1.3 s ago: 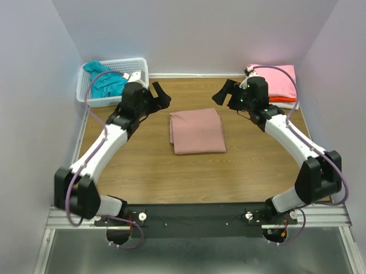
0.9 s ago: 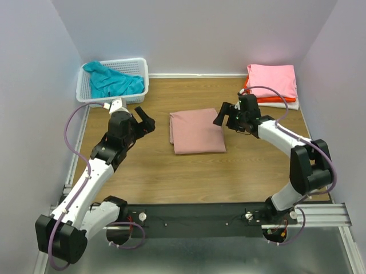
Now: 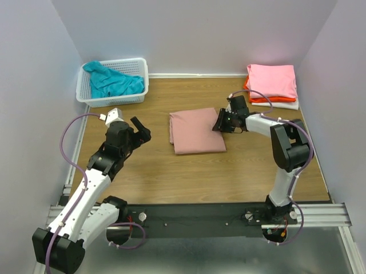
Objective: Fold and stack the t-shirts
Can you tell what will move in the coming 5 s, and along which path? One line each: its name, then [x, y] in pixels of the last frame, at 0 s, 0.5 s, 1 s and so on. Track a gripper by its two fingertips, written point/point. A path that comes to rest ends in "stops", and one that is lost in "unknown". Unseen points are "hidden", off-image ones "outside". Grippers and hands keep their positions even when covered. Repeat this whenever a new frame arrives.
dusty pink folded t-shirt: [198, 131] [207, 121] [219, 108] [230, 92] [246, 81] [255, 73] [264, 69] [269, 73] [270, 78] stops
robot's left gripper: [132, 139]/[149, 130] [129, 141]/[146, 132] [126, 141]/[142, 131] [124, 141]/[140, 130] [124, 141]/[140, 130] [125, 141]/[141, 130] [125, 140]/[141, 130] [126, 141]/[142, 131] [127, 139]/[144, 129] [128, 137]/[144, 127] [126, 134]/[143, 124]
robot's right gripper: [213, 130]/[217, 131] [213, 124]/[213, 124] [233, 96]/[233, 96] [243, 77]/[243, 77] [258, 64]/[258, 64] [264, 56]/[264, 56] [277, 55]/[277, 55] [288, 64]/[288, 64] [287, 77]/[288, 77] [284, 75]/[301, 79] [290, 67]/[308, 75]

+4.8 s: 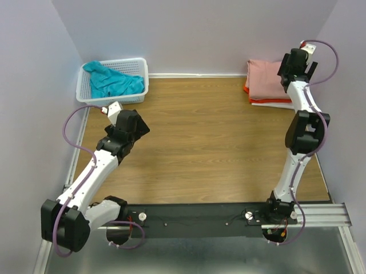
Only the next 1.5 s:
robot's right gripper: [287, 72]/[304, 78] [287, 89]/[305, 100] [265, 130]/[280, 140] [263, 133]/[278, 143]

